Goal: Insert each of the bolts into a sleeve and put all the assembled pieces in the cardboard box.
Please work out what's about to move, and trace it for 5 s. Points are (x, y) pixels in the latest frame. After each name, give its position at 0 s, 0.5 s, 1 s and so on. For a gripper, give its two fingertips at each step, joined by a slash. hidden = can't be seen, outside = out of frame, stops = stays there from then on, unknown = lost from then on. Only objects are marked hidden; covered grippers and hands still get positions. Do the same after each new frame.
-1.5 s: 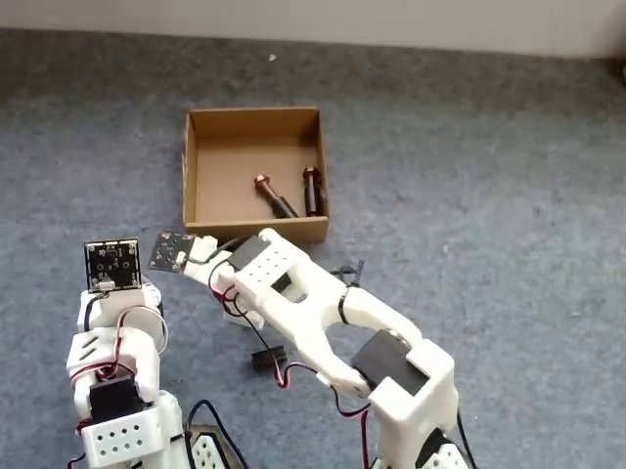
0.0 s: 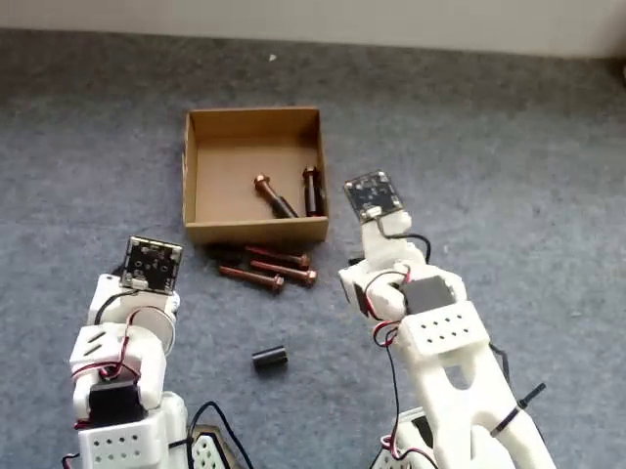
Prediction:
copper bolt: (252, 278) (252, 278) (252, 278) (252, 278) (252, 278) hidden hidden hidden (244, 205) (254, 213) (265, 224)
black sleeve: (362, 262) (377, 258) (393, 255) (406, 252) (414, 252) (414, 252) (403, 249) (369, 251) (334, 250) (300, 263) (280, 276)
left gripper: (140, 276)/(162, 279) (177, 271)/(193, 284) (215, 267)/(225, 289) (246, 265)/(250, 291) (251, 271)/(251, 284) (247, 258)/(252, 270) (239, 233)/(254, 241) (231, 212)/(252, 218) (226, 200)/(252, 204) (235, 204)/(262, 208) (245, 211)/(272, 216)
right gripper: (356, 271)/(373, 263) (371, 267)/(388, 260) (386, 263)/(403, 258) (399, 260)/(417, 256) (406, 259)/(424, 257) (406, 259)/(424, 257) (394, 254)/(413, 251) (357, 250)/(379, 245) (320, 246)/(345, 239) (285, 267)/(306, 247) (265, 288)/(282, 257)

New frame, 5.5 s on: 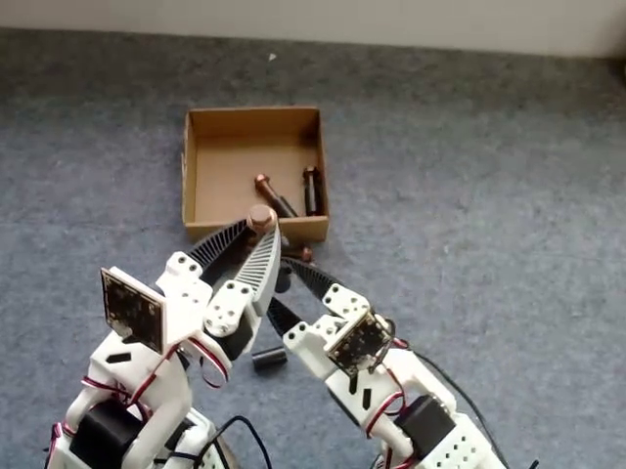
copper bolt: (271, 231) (277, 246) (306, 256) (320, 244) (316, 222) (312, 199) (299, 183) (279, 178) hidden hidden (295, 190)
black sleeve: (281, 278) (284, 275) (303, 256) (319, 246) (315, 224) (311, 202) (298, 185) (277, 178) hidden hidden hidden
copper bolt with black sleeve: (277, 198) (277, 198) (277, 198) (277, 198) (277, 198) (277, 198) (277, 198) (274, 200) (259, 211) stops
left gripper: (247, 220)/(276, 225) (256, 232)/(282, 230) (270, 250)/(301, 263) (242, 263)/(251, 271) (214, 266)/(225, 272) (187, 269)/(199, 273) (170, 271)/(183, 274) (168, 271)/(181, 273) (163, 271)/(176, 273) (146, 273)/(158, 274) (133, 275)/(145, 275)
right gripper: (264, 291)/(284, 258) (271, 284)/(291, 254) (291, 264)/(318, 240) (303, 242)/(332, 232) (299, 221)/(327, 210) (295, 199)/(322, 189) (283, 184)/(308, 174) (266, 181)/(289, 171) (273, 186)/(303, 174) (283, 225)/(309, 212) (284, 297)/(303, 278)

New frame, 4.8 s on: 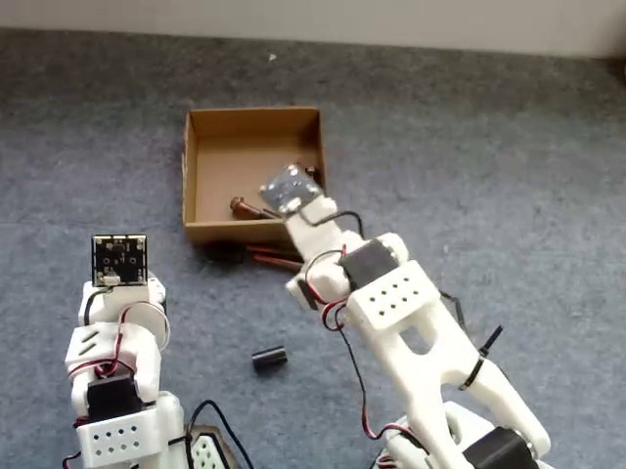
left gripper: (135, 275)/(148, 275) (130, 276)/(142, 276) (128, 277)/(141, 276) (127, 277)/(140, 276) (127, 277)/(140, 276) (127, 277)/(140, 276) (127, 277)/(140, 276) (127, 277)/(140, 276) (145, 275)/(159, 277) (163, 274)/(177, 278) (199, 275)/(217, 290)
right gripper: (290, 248)/(313, 234) (276, 351)/(291, 327) (268, 371)/(278, 344) (268, 372)/(277, 346) (263, 371)/(271, 346) (256, 369)/(264, 346) (266, 362)/(272, 347) (269, 361)/(275, 345) (313, 324)/(324, 313) (358, 288)/(374, 281) (397, 275)/(415, 273)

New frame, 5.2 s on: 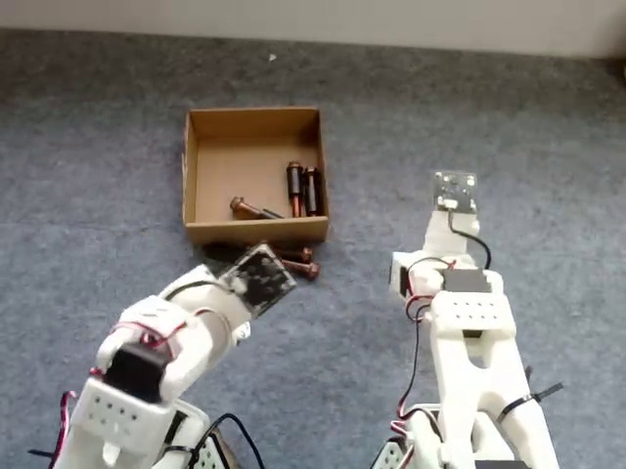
copper bolt: (287, 265) hidden hidden hidden hidden hidden hidden (258, 215) (246, 208) (253, 222) (259, 229)
black sleeve: hidden hidden hidden hidden hidden hidden (437, 239) (376, 247) (323, 258) (294, 271) (282, 278)
left gripper: (215, 276)/(235, 295) (260, 254)/(266, 281) (284, 249)/(285, 274) (293, 255)/(292, 270) (281, 248)/(285, 261) (268, 240)/(277, 252) (254, 228)/(269, 238) (244, 206)/(268, 211) (225, 201)/(253, 203) (231, 217)/(259, 221) (237, 225)/(265, 228)
right gripper: (413, 273)/(430, 273) (429, 267)/(447, 271) (429, 267)/(447, 271) (429, 267)/(447, 271) (431, 261)/(449, 265) (433, 256)/(451, 259) (426, 240)/(447, 243) (361, 247)/(387, 243) (309, 262)/(334, 250) (280, 273)/(304, 256) (267, 282)/(288, 260)

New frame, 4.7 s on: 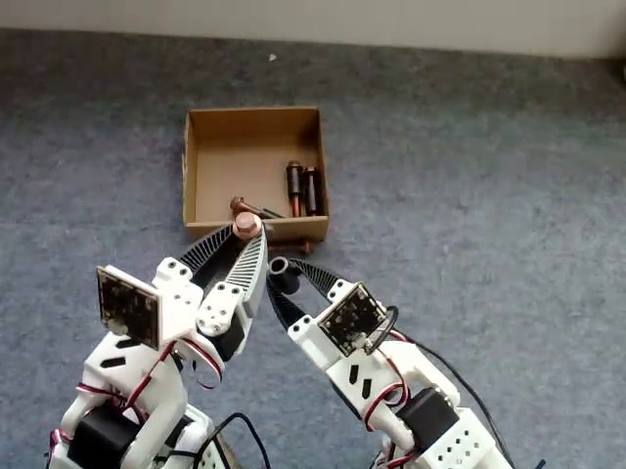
copper bolt: (255, 228) (261, 230) (267, 233) (274, 243) (288, 260) (304, 269) hidden hidden hidden (278, 193) (278, 193)
black sleeve: (283, 276) (281, 280) (280, 282) (278, 271) (285, 264) (303, 269) (283, 227) hidden hidden hidden (282, 200)
left gripper: (234, 224)/(262, 228) (239, 225)/(267, 229) (244, 227)/(272, 230) (250, 235)/(283, 242) (236, 240)/(276, 255) (175, 250)/(206, 259) (143, 269)/(160, 271) (134, 275)/(148, 275) (121, 277)/(135, 276) (109, 279)/(122, 277) (104, 279)/(116, 278)
right gripper: (268, 278)/(291, 259) (266, 285)/(285, 261) (266, 290)/(281, 261) (266, 285)/(283, 255) (271, 276)/(294, 251) (288, 274)/(311, 255) (271, 230)/(292, 216) (250, 206)/(270, 192) (237, 218)/(257, 202) (224, 230)/(245, 211) (212, 263)/(228, 240)

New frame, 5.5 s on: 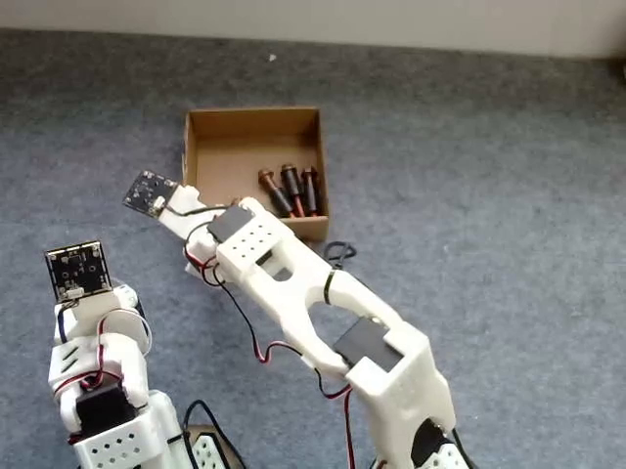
copper bolt: (293, 191) (293, 191) (294, 190) (294, 190) (294, 190) (294, 190) (294, 190) (294, 190) (295, 186) (295, 178) (295, 176)
copper bolt: (278, 193) (278, 193) (278, 193) (278, 193) (278, 192) (278, 192) (278, 192) (278, 192) (278, 190) (279, 182) (279, 181)
black sleeve: (291, 183) (291, 183) (291, 182) (291, 182) (291, 182) (291, 182) (291, 182) (291, 182) (291, 178) (291, 170) (291, 168)
black sleeve: hidden hidden hidden hidden hidden (350, 256) (401, 245) (446, 237) (456, 236) stops
copper bolt with black sleeve: (312, 192) (312, 192) (312, 192) (312, 192) (312, 192) (312, 192) (312, 192) (312, 192) (312, 189) (312, 180) (312, 178)
left gripper: (104, 279)/(116, 278) (104, 279)/(116, 278) (104, 279)/(116, 278) (104, 279)/(116, 278) (110, 278)/(123, 277) (143, 273)/(158, 273) (188, 249)/(206, 260) (234, 234)/(248, 254) (267, 236)/(271, 260) (285, 236)/(287, 257) (288, 238)/(290, 252)
right gripper: (211, 264)/(225, 240) (217, 263)/(227, 244) (221, 261)/(230, 244) (224, 259)/(233, 243) (260, 274)/(272, 260) (330, 266)/(346, 255) (392, 249)/(411, 248) (434, 235)/(456, 245) (443, 234)/(466, 245) stops

